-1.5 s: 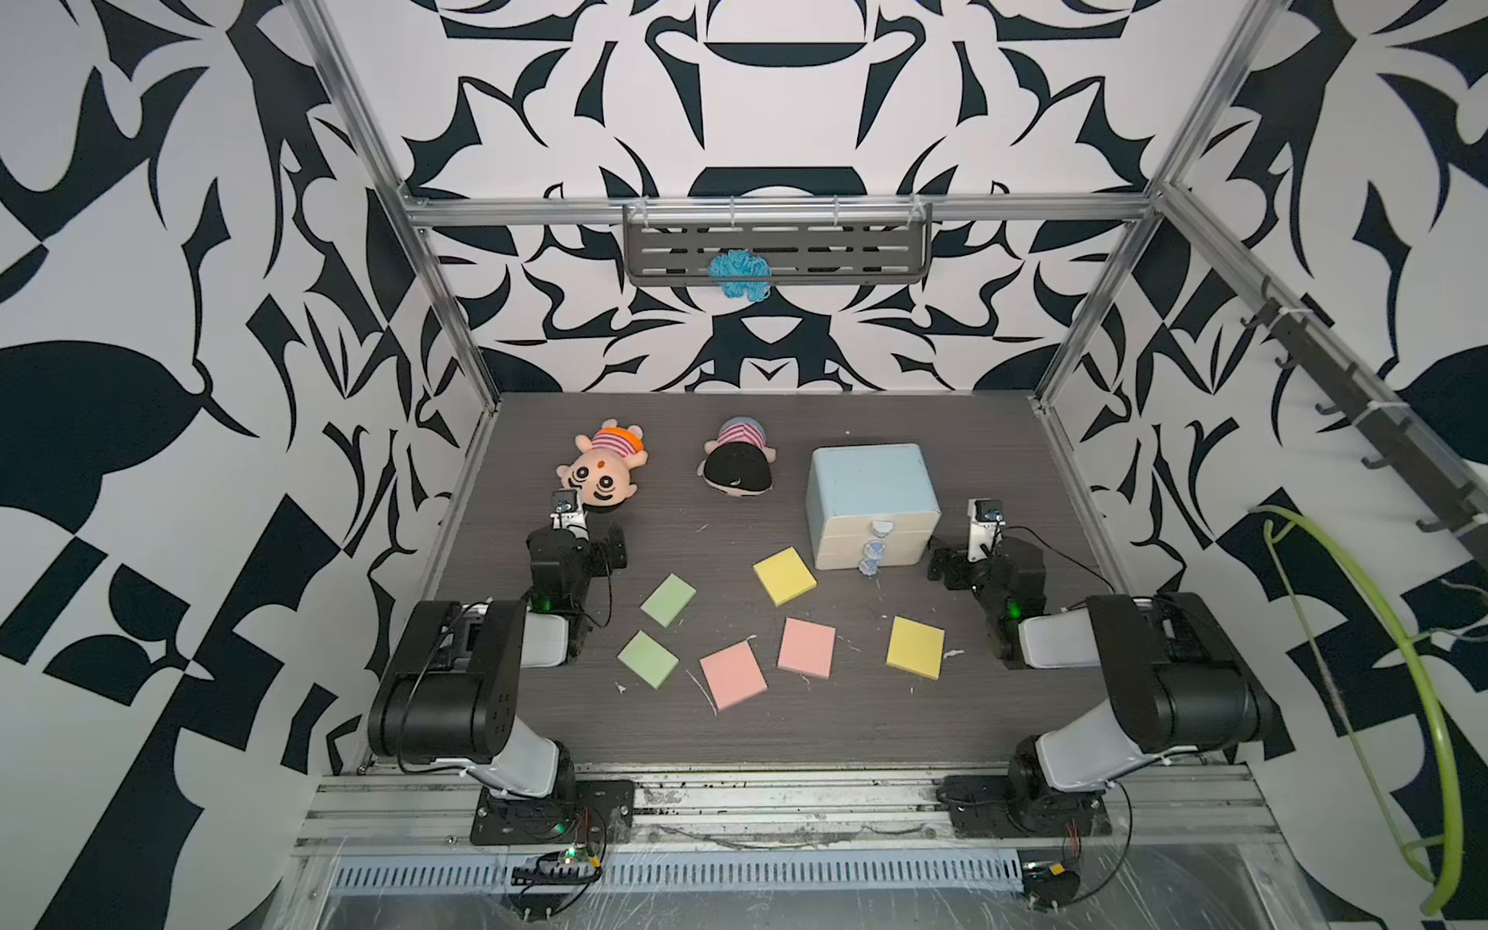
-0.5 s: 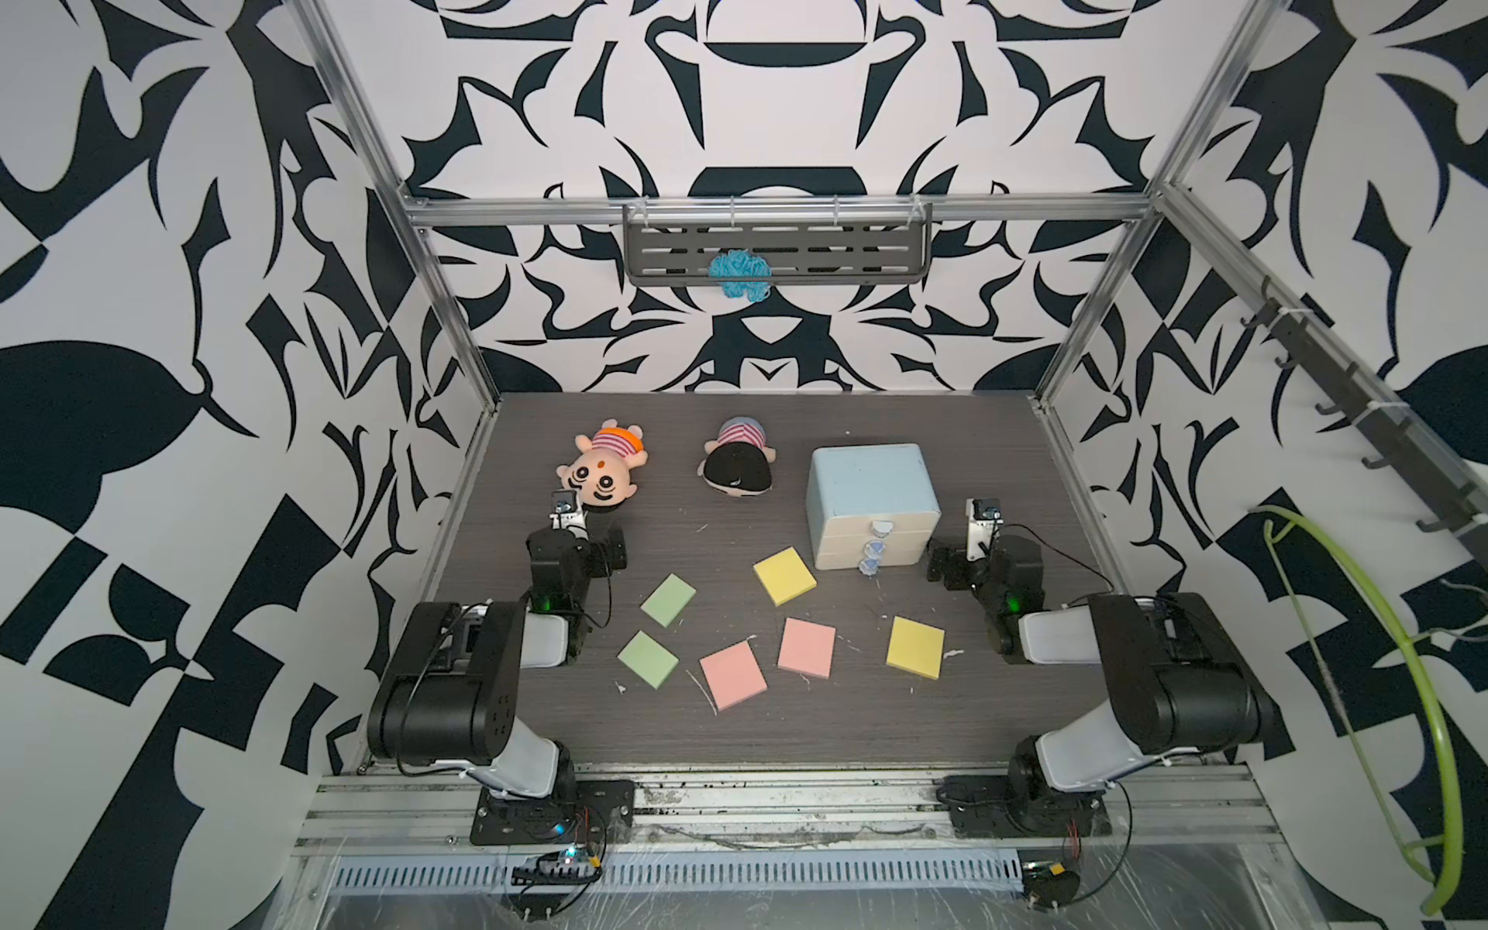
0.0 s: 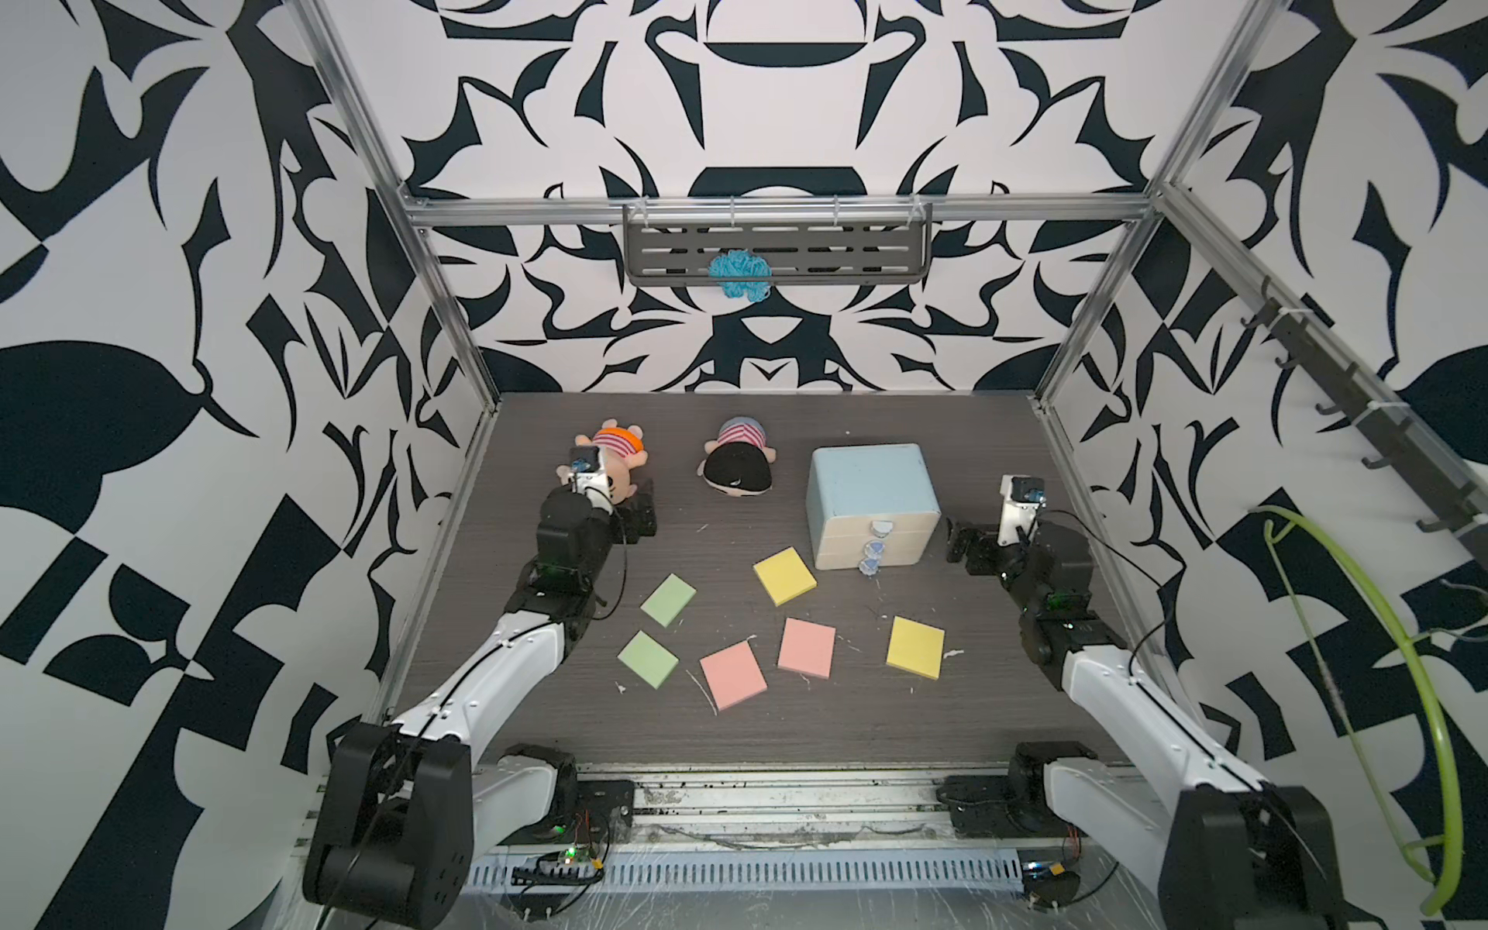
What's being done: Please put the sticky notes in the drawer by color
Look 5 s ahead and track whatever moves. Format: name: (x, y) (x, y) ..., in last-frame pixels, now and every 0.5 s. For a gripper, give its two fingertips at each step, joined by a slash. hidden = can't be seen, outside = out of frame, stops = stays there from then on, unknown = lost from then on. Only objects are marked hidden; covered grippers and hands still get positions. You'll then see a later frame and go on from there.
light blue drawer box with cream drawers: (872, 505) (869, 501) (866, 497) (851, 485) (835, 477) stops
robot's left gripper: (590, 480)/(651, 481) (736, 475)/(791, 471) (808, 508)/(845, 490) (799, 489)/(827, 472) (780, 475)/(810, 456) stops
robot's right gripper: (947, 514)/(1007, 514) (935, 488)/(983, 510) (918, 502)/(936, 515) (898, 484)/(916, 494) (876, 490)/(901, 501) (832, 513)/(854, 523) (829, 504)/(849, 514) (826, 498)/(846, 508) (828, 490)/(845, 498) (830, 493)/(843, 499) (844, 526)/(857, 531)

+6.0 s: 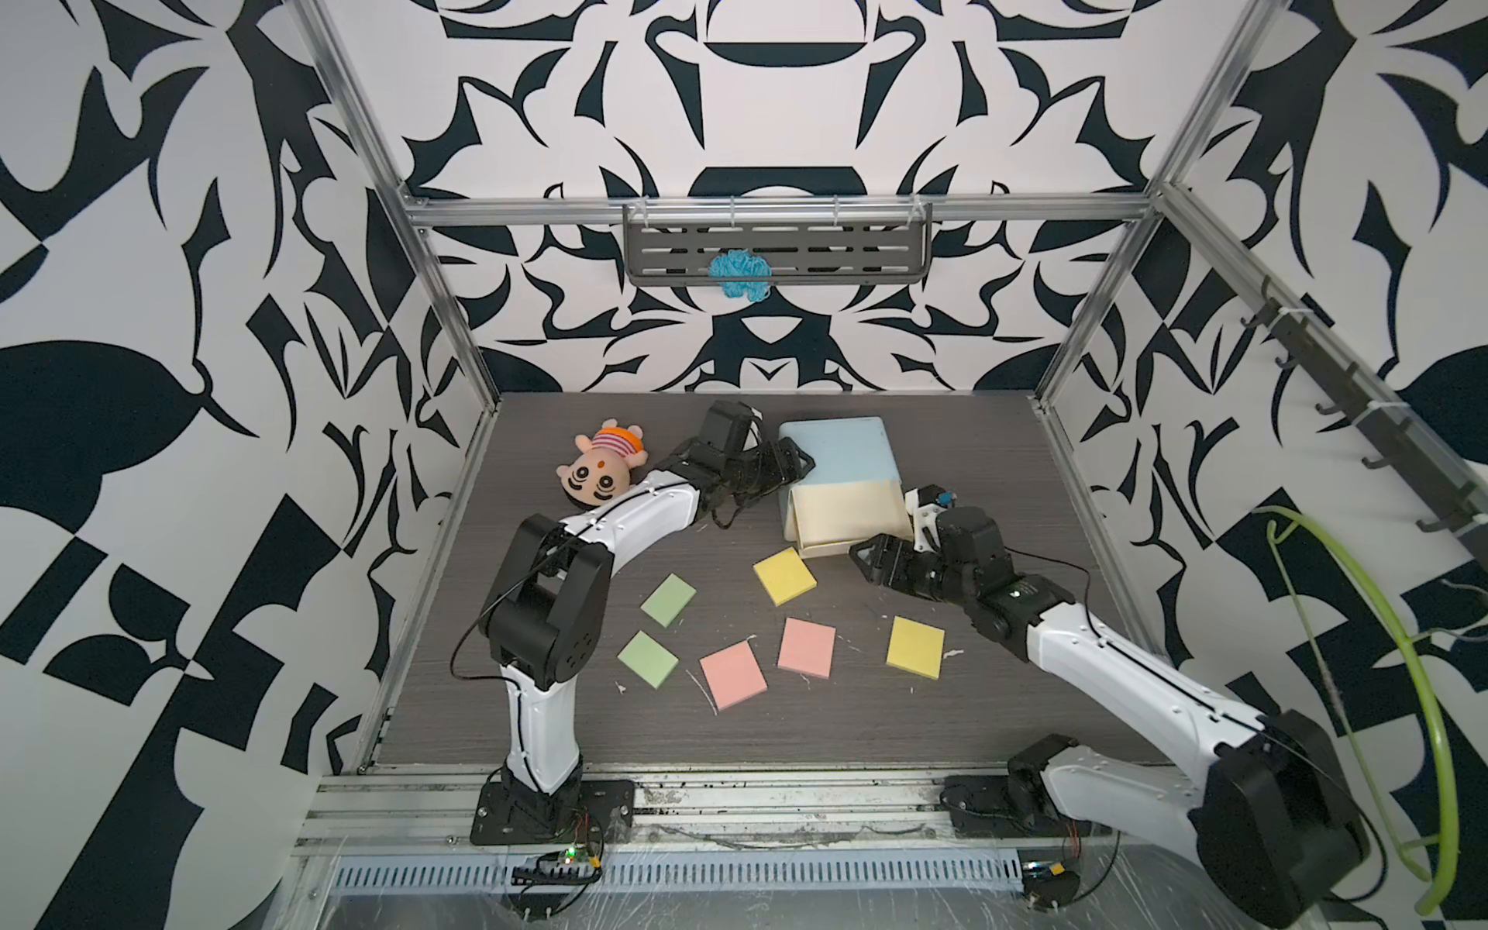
green sticky note pad: (667, 600) (667, 600) (667, 600) (666, 599) (665, 598) (663, 598) (664, 599) (665, 600) (664, 593) (666, 584) (680, 572)
robot's left gripper: (779, 482)/(814, 463) (732, 467)/(785, 463) (629, 521)/(686, 538) (637, 580)/(684, 610) (636, 597)/(682, 624) (648, 580)/(683, 603) (653, 584)/(685, 604) (656, 585)/(683, 602) (654, 585)/(679, 602) (660, 558)/(688, 576) (683, 535)/(709, 554)
robot's right gripper: (851, 552)/(883, 563) (859, 565)/(894, 563) (780, 598)/(806, 559) (751, 609)/(771, 566) (748, 608)/(768, 566) (749, 607)/(769, 565) (749, 606)/(770, 564) (750, 602)/(772, 562) (744, 592)/(769, 558) (720, 538)/(747, 535) (708, 533)/(731, 540)

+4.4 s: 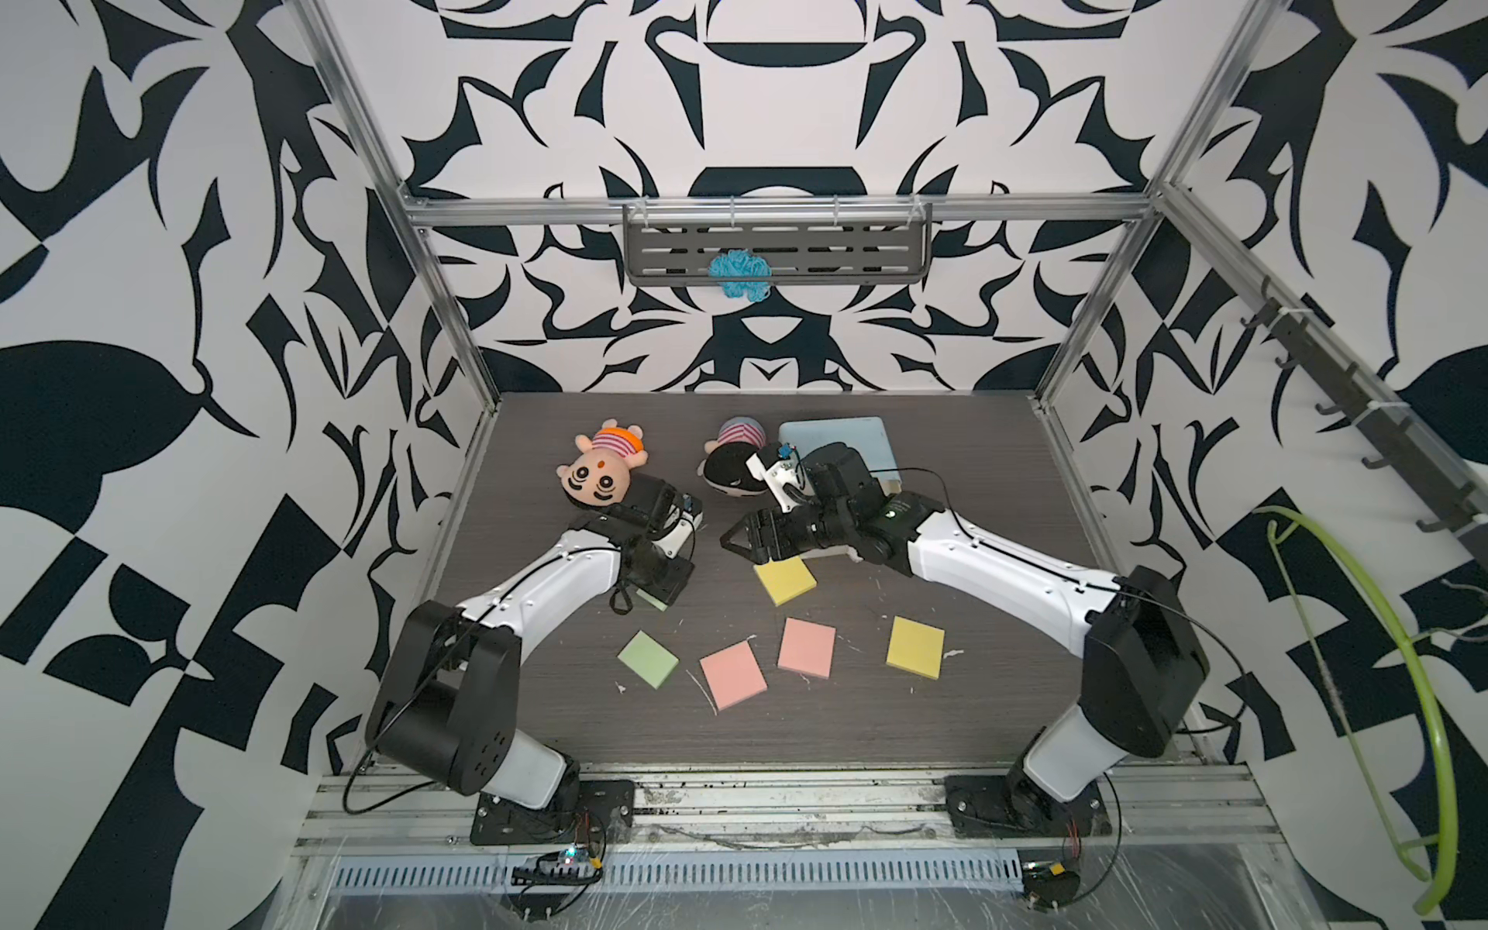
green sticky note pad: (663, 586) (677, 574) (692, 563) (707, 551) (727, 539) (798, 511) (821, 510) (823, 521) (825, 528) hidden hidden
robot's left gripper: (656, 568)/(683, 585) (680, 537)/(706, 556) (688, 534)/(714, 553) (692, 535)/(718, 553) (684, 512)/(731, 545) (730, 508)/(769, 554) (764, 527)/(797, 573) (755, 515)/(793, 559) (650, 554)/(713, 545) (586, 664)/(642, 620) (606, 676)/(654, 633)
robot's right gripper: (723, 542)/(749, 534) (712, 535)/(736, 541) (702, 527)/(719, 536) (704, 533)/(709, 536) (719, 532)/(722, 533) (819, 485)/(823, 486) (834, 509)/(838, 510) (839, 501)/(876, 507) (810, 518)/(850, 501) (737, 633)/(753, 580) (733, 643)/(747, 589)

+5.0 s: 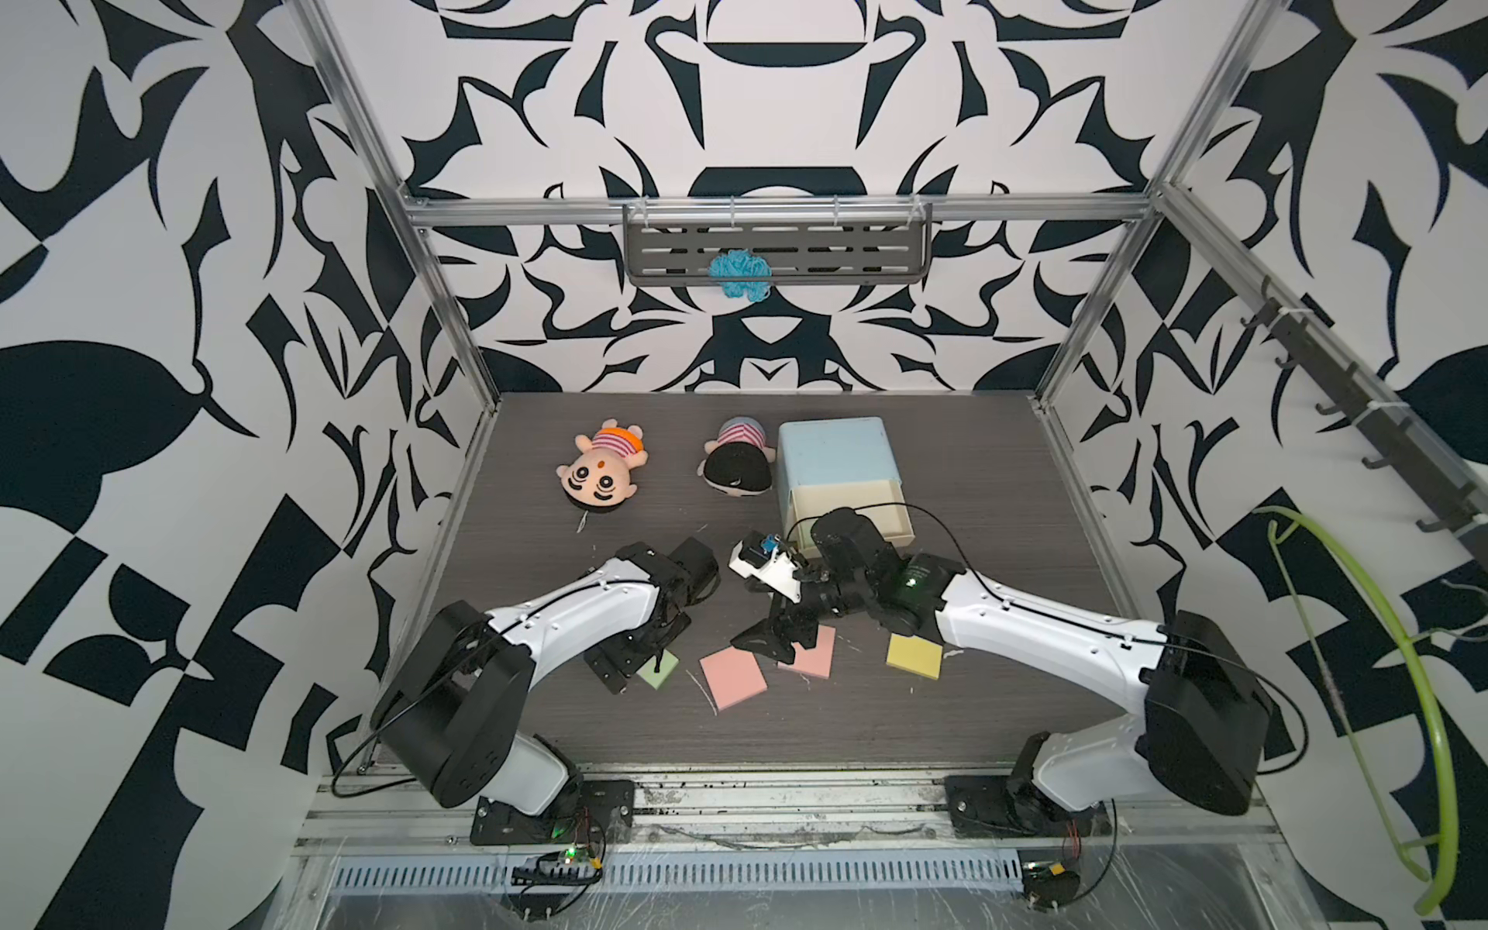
green sticky note pad: (649, 660) (652, 662) (656, 663) (658, 663) (669, 635) (688, 589) (698, 561) (706, 558) (713, 556) (764, 515) (809, 512)
robot's left gripper: (606, 676)/(654, 633) (631, 670)/(672, 631) (634, 670)/(668, 636) (636, 668)/(663, 642) (636, 668)/(662, 643) (660, 593)/(684, 564) (683, 564)/(705, 534) (692, 563)/(714, 533) (682, 568)/(722, 519) (675, 490)/(736, 480) (759, 516)/(800, 553)
robot's right gripper: (733, 643)/(747, 589) (734, 642)/(747, 588) (736, 644)/(749, 591) (735, 645)/(750, 594) (731, 638)/(749, 593) (714, 585)/(741, 570) (712, 556)/(732, 557) (708, 558)/(717, 559) (714, 559)/(718, 559) (807, 499)/(811, 500) (850, 517)/(855, 519)

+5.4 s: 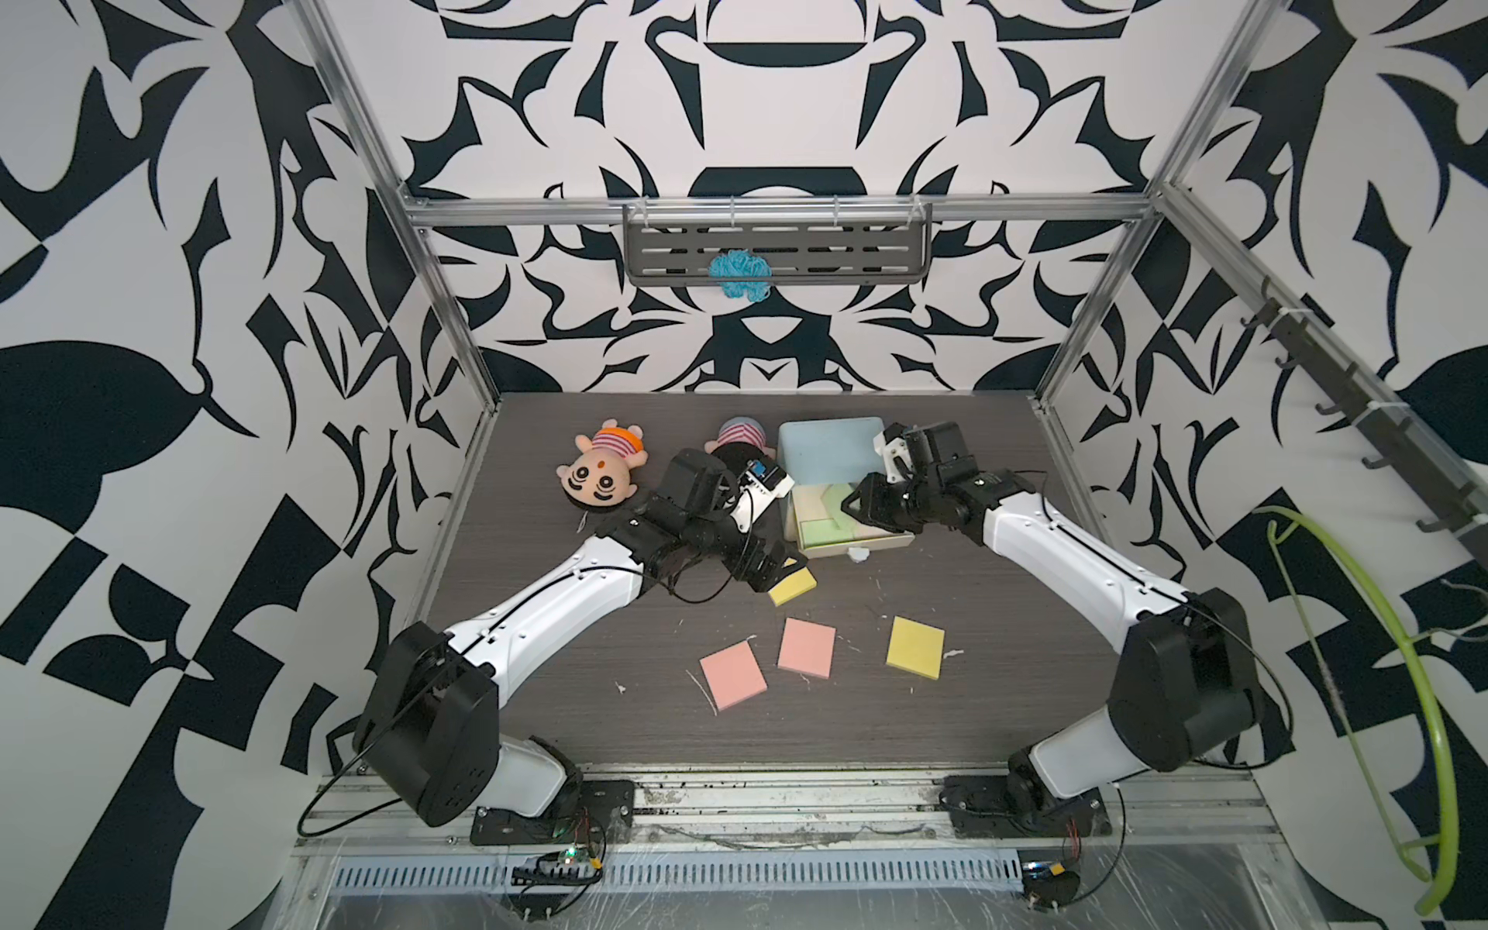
light blue drawer box with cream drawers: (842, 486) (842, 486) (842, 486) (842, 486) (841, 485) (837, 479) (837, 477) (835, 471) (831, 451) stops
green sticky note pad: (823, 530) (823, 530) (823, 530) (823, 530) (823, 529) (821, 522) (821, 519) (817, 507) (810, 480) (809, 469) (809, 459)
green sticky note pad: (844, 509) (848, 512) (852, 515) (853, 516) (852, 515) (849, 509) (849, 505) (845, 495) (838, 472) (837, 464) (840, 456)
robot's left gripper: (768, 522)/(805, 562) (766, 488)/(814, 513) (772, 445)/(824, 432) (778, 456)/(818, 442) (783, 464)/(812, 453) (782, 463)/(810, 452) (782, 462)/(809, 452) (782, 462)/(809, 452) (782, 455)/(805, 445) (783, 456)/(806, 446) (779, 474)/(811, 462)
robot's right gripper: (844, 506)/(856, 510) (863, 498)/(903, 503) (865, 568)/(904, 574) (847, 552)/(870, 555) (843, 554)/(858, 555) (838, 544)/(853, 545) (838, 542)/(852, 543) (839, 530)/(853, 533) (826, 502)/(840, 506) (825, 489)/(839, 494) (822, 481)/(836, 487)

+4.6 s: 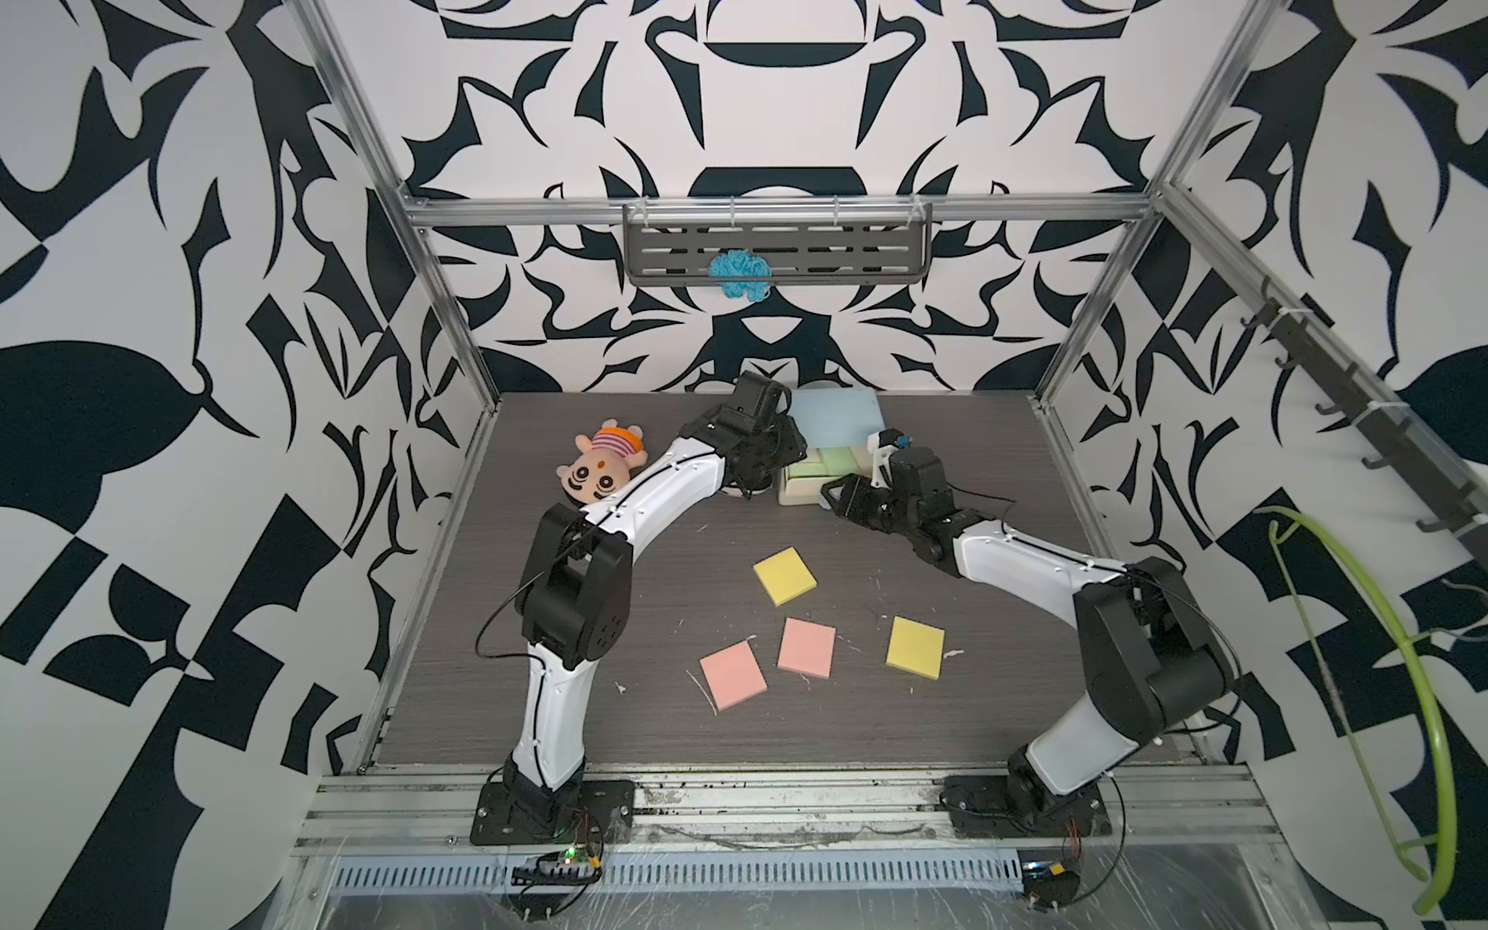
robot's left gripper: (783, 456)/(806, 446) (777, 472)/(812, 460) (769, 420)/(810, 404) (760, 409)/(798, 393) (772, 390)/(811, 374) (786, 399)/(809, 389) (788, 415)/(817, 403) (793, 414)/(818, 405) (795, 415)/(820, 407) (785, 416)/(825, 401) (752, 436)/(797, 419)
robot's right gripper: (825, 488)/(838, 494) (823, 480)/(838, 487) (827, 470)/(845, 476) (829, 479)/(846, 485) (832, 487)/(849, 492) (843, 497)/(860, 502) (854, 523)/(876, 529) (847, 507)/(861, 508) (832, 476)/(843, 476) (889, 430)/(923, 432) (883, 415)/(906, 423)

